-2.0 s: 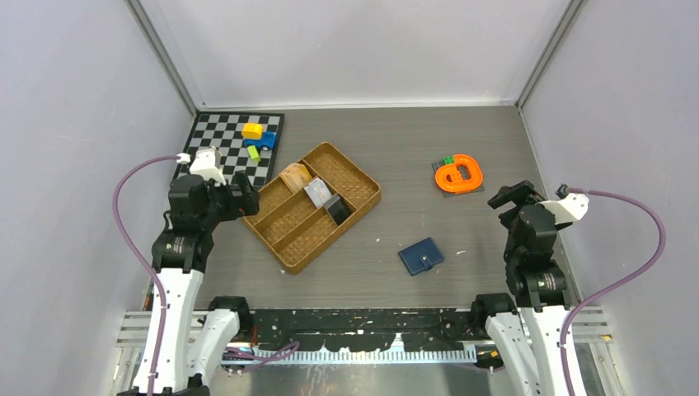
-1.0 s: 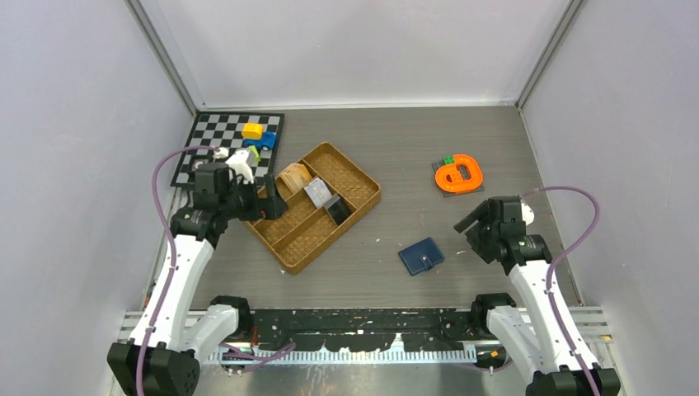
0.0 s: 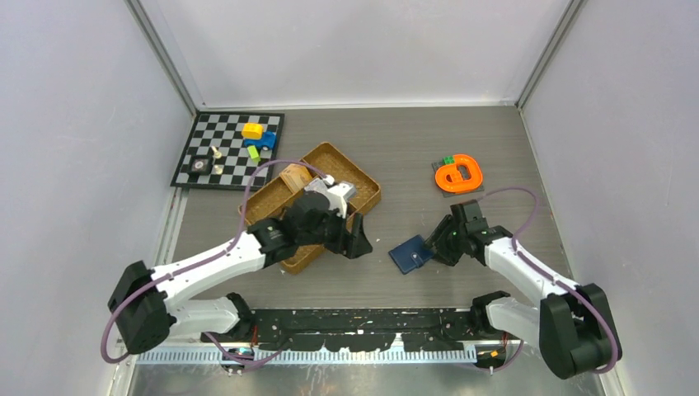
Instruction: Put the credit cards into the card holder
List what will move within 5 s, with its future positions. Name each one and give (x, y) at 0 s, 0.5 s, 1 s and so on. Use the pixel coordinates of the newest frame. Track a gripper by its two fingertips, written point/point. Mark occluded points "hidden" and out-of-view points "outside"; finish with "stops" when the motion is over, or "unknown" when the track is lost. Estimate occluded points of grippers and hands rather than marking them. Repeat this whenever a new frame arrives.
blue card holder: (411, 254) (394, 258) (392, 259) (399, 260) (396, 255) (377, 248) (365, 245) (365, 245) (362, 242) (351, 242) (347, 246)
robot's left gripper: (353, 239)/(372, 248) (366, 251)/(385, 257) (373, 263)/(387, 263) (384, 261)/(392, 261) (385, 253)/(386, 253) (366, 245)/(366, 245) (354, 242)/(355, 243) (351, 236)/(360, 243) (360, 238)/(361, 238) (344, 232)/(344, 232) (345, 241)/(345, 241)
robot's right gripper: (422, 246)/(433, 256) (399, 239)/(405, 242) (396, 238)/(401, 242) (399, 238)/(404, 241) (401, 240)/(412, 246) (387, 225)/(404, 228) (370, 235)/(379, 232) (371, 232)/(371, 232) (369, 230)/(372, 228) (376, 228)/(385, 224) (356, 248)/(361, 244)

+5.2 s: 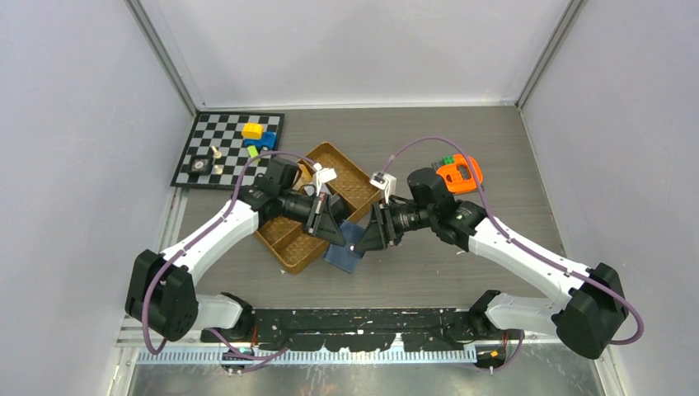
blue card holder: (346, 247) (344, 251) (341, 257) (340, 256) (342, 257) (350, 260) (354, 261) (358, 261) (362, 257) stops
robot's left gripper: (345, 243)/(345, 243) (345, 246)/(346, 246) (342, 252)/(343, 252) (341, 250)/(341, 250) (335, 251)/(337, 251) (346, 258)/(347, 258) (350, 258)/(351, 258) (341, 262)/(354, 260) (343, 263)/(361, 260) (350, 255)/(369, 254) (347, 260)/(367, 262)
robot's right gripper: (355, 248)/(360, 244) (351, 254)/(356, 249) (348, 262)/(350, 261) (346, 270)/(346, 269) (353, 256)/(365, 248) (357, 259)/(375, 257) (359, 264)/(372, 264) (377, 262)/(377, 262) stops

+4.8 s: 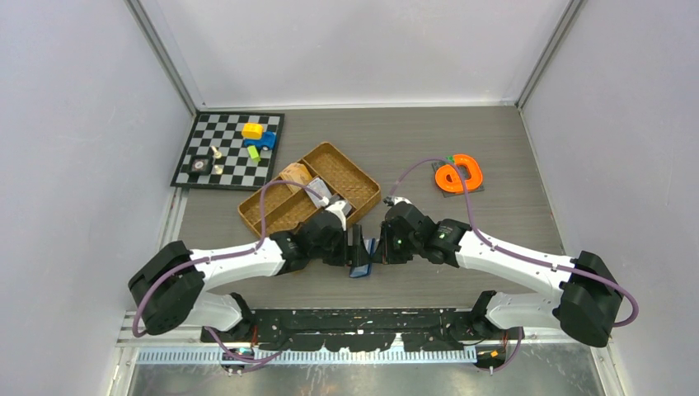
blue card holder: (363, 257) (366, 253) (366, 248) (367, 245) (367, 245) (368, 246) (374, 246) (374, 254) (373, 257) (372, 260) (371, 264)
robot's left gripper: (349, 258)/(370, 259) (346, 260)/(365, 262) (343, 257)/(361, 260) (340, 249)/(358, 253) (342, 240)/(359, 245) (348, 240)/(357, 243) (356, 246)/(358, 247) (355, 259)/(356, 259) (353, 262)/(354, 262) (352, 262)/(354, 262) (336, 257)/(353, 260)
robot's right gripper: (375, 259)/(376, 259) (375, 259)/(376, 259) (377, 260)/(377, 260) (376, 262)/(377, 262) (378, 263)/(378, 263) (384, 264)/(384, 264) (406, 251)/(407, 251) (407, 238)/(419, 238) (377, 245)/(390, 244) (378, 255)/(387, 254) (387, 263)/(394, 262)

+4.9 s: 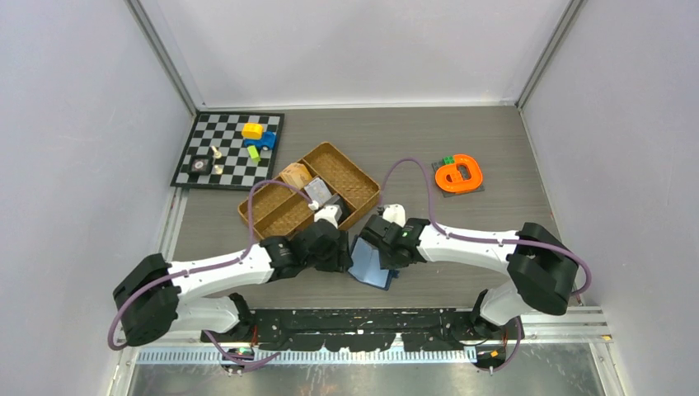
blue card holder: (371, 264) (373, 265) (372, 265) (365, 262) (358, 261) (353, 263) (351, 266) (353, 268) stops
robot's left gripper: (336, 260)/(352, 262) (342, 255)/(363, 260) (339, 256)/(361, 261) (328, 250)/(350, 252) (321, 250)/(342, 252) (326, 258)/(340, 258) (329, 273)/(329, 273) (331, 276)/(335, 275) stops
robot's right gripper: (386, 263)/(393, 262) (382, 262)/(394, 260) (370, 257)/(390, 255) (358, 255)/(369, 254) (348, 257)/(361, 256) (343, 258)/(359, 257) (348, 259)/(364, 258) (357, 229)/(378, 228) (367, 247)/(388, 245) (370, 264)/(390, 266) (369, 270)/(377, 271)

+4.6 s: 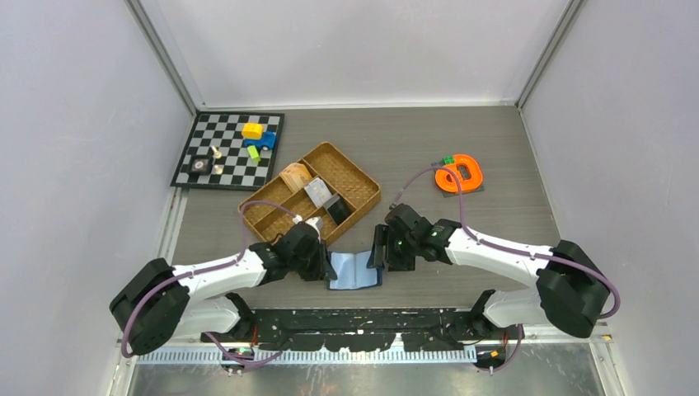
blue card holder: (355, 270) (358, 268) (361, 266) (367, 261) stops
robot's left gripper: (332, 276)/(336, 276) (330, 276)/(337, 275) (319, 235)/(342, 239) (318, 202)/(337, 210) (326, 198)/(342, 208) (325, 199)/(339, 208) (322, 197)/(338, 206) (319, 195)/(336, 205) (317, 193)/(334, 203) stops
robot's right gripper: (368, 266)/(388, 268) (372, 271)/(376, 272) (378, 265)/(381, 265) (386, 260)/(388, 260) stops

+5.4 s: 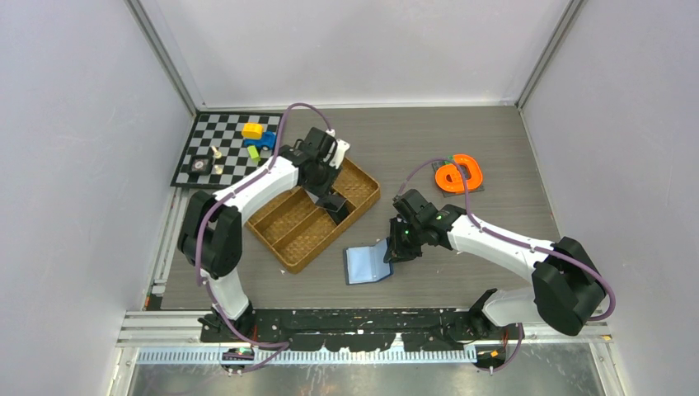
black credit card: (333, 203) (331, 203) (339, 207) (342, 208) (341, 209) (340, 209) (339, 208) (362, 244) (375, 260) (383, 261) (389, 263)
robot's left gripper: (320, 192)/(326, 196) (318, 193)/(327, 198) (323, 194)/(342, 206) (322, 196)/(339, 211) (330, 200)/(334, 204) (326, 191)/(327, 192) (338, 195)/(339, 196) (364, 246)/(364, 247) (368, 252)/(369, 255) (347, 251)/(368, 257) (348, 255)/(367, 257)
robot's right gripper: (386, 260)/(388, 260) (386, 260)/(388, 260) (386, 260)/(389, 260) (388, 261)/(390, 262) (388, 262)/(390, 262) (391, 258)/(394, 259) (397, 241)/(418, 243) (380, 245)/(395, 241) (374, 254)/(375, 254) (393, 256)/(393, 256) (393, 259)/(393, 259)

